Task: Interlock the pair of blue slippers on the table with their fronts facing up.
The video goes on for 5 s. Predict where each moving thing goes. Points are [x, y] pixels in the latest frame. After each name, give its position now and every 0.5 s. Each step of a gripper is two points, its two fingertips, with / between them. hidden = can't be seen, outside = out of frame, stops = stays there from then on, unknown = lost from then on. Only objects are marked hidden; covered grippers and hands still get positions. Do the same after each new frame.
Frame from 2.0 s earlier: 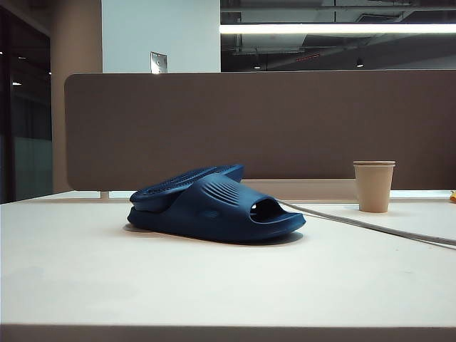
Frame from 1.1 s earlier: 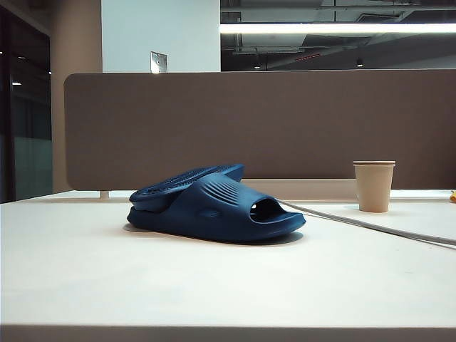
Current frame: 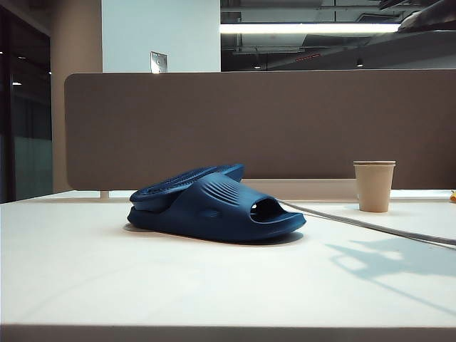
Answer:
blue slipper: [190, 190] [190, 190] [190, 190] [190, 190] [190, 190] [189, 190] [189, 190] [189, 190] [190, 190] [194, 190] [212, 188]
robot's left gripper: outside [66, 27]/[67, 26] [120, 84]/[121, 84] [138, 144]/[146, 133] [138, 177]/[149, 162] [127, 196]/[140, 180] [130, 222]/[147, 199] [135, 208]/[151, 186] [137, 214]/[151, 193] [145, 204]/[150, 196] [157, 193]/[159, 189]
robot's right gripper: [379, 6]/[395, 29] [355, 39]/[366, 54] [318, 54]/[327, 69] [279, 88]/[288, 101] [275, 87]/[285, 101] [250, 80]/[258, 96] [238, 91]/[247, 107] [239, 95]/[249, 110] stops

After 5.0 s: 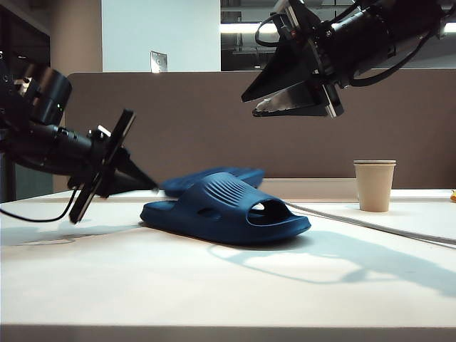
blue slipper: [214, 187] [228, 182] stops
robot's left gripper: [159, 187]/[159, 186] [163, 167]/[163, 166] [179, 159]/[184, 143] [178, 166]/[187, 137] [179, 171]/[191, 134] [170, 160]/[180, 124] [154, 154]/[170, 122] [123, 142]/[149, 123] [114, 152]/[141, 135] stops
robot's right gripper: [241, 98]/[251, 112] [249, 109]/[260, 121] [249, 110]/[261, 121] [249, 108]/[260, 119] [247, 108]/[259, 119] [247, 118]/[262, 127] [225, 127]/[240, 121] [209, 155]/[226, 138] [189, 165]/[200, 140] [188, 165]/[197, 139] [185, 171]/[194, 145]

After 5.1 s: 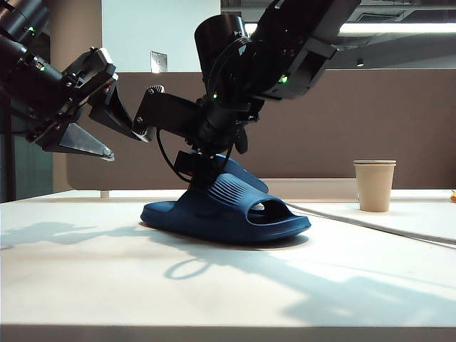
blue slipper: [226, 182] [228, 180] [235, 176] [255, 139] [258, 84] [216, 75] [151, 114] [97, 161] [63, 197] [59, 210] [60, 216]
robot's left gripper: [114, 153]/[141, 137] [114, 153]/[141, 136] [114, 154]/[141, 137] [114, 152]/[141, 135] [114, 151]/[142, 131] [96, 123]/[124, 100] [26, 9]/outside [0, 30]/outside stops
robot's right gripper: [187, 171]/[196, 145] [197, 168]/[202, 155] [206, 159]/[209, 152] [225, 92]/[230, 87] [269, 33]/[277, 33] [261, 5]/[269, 9] [201, 41]/[209, 48] [148, 108]/[155, 115] [144, 172]/[152, 178] [141, 201]/[149, 207] [143, 216]/[152, 222]

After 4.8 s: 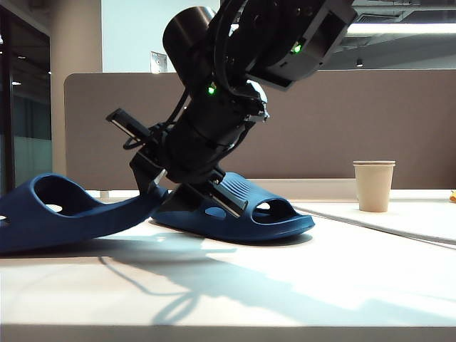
blue slipper: [58, 214] [61, 219] [68, 223] [72, 225] stops
robot's left gripper: outside outside outside outside outside outside/[22, 55] outside/[8, 128] outside outside outside outside
robot's right gripper: [141, 208]/[149, 214] [148, 219]/[156, 225] [157, 224]/[172, 234] [156, 224]/[193, 242] [160, 141]/[197, 159] [195, 21]/[232, 50] [231, 55]/[269, 84] [251, 81]/[286, 105] [251, 81]/[286, 106] stops

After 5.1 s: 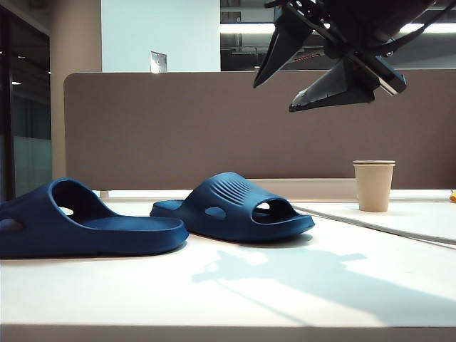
blue slipper: [73, 225] [75, 225] [78, 225] [81, 224] [81, 224] [80, 223] [76, 213] [75, 197] [84, 183] [85, 187] [90, 188]
robot's right gripper: [255, 82]/[288, 106] [255, 83]/[289, 106] [258, 84]/[292, 108] [263, 125]/[299, 143] [286, 155]/[321, 172] [291, 160]/[326, 179] [291, 160]/[325, 179] [285, 200]/[316, 224] [290, 199]/[318, 225] [281, 215]/[308, 243] [276, 216]/[300, 243]

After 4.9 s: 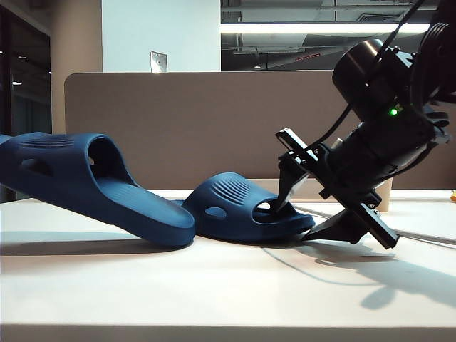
blue slipper: [89, 188] [91, 188] [89, 191] [100, 164] [121, 148] [153, 168] [155, 192] [171, 195] [181, 199] [187, 203] [192, 206]
blue slipper: [232, 211] [230, 211] [230, 200] [286, 125] [294, 110] [285, 140] [281, 175] [278, 180] [274, 184] [269, 188] [266, 191]
robot's left gripper: outside outside/[1, 149] outside/[0, 149] [7, 140]/[10, 136] [33, 121]/[36, 116] [69, 141]/[72, 136] [78, 160]/[81, 155] [95, 165]/[98, 160] [102, 173]/[105, 169] [111, 181]/[114, 176] [117, 183]/[120, 179]
robot's right gripper: [277, 216]/[303, 243] [287, 232]/[293, 237] [295, 200]/[300, 204] [387, 99]/[390, 104] [387, 108]/[390, 114] [381, 142]/[385, 148] [371, 181]/[375, 186] [358, 185]/[362, 190] [341, 198]/[345, 202] [333, 205]/[338, 209] [324, 201]/[329, 205]

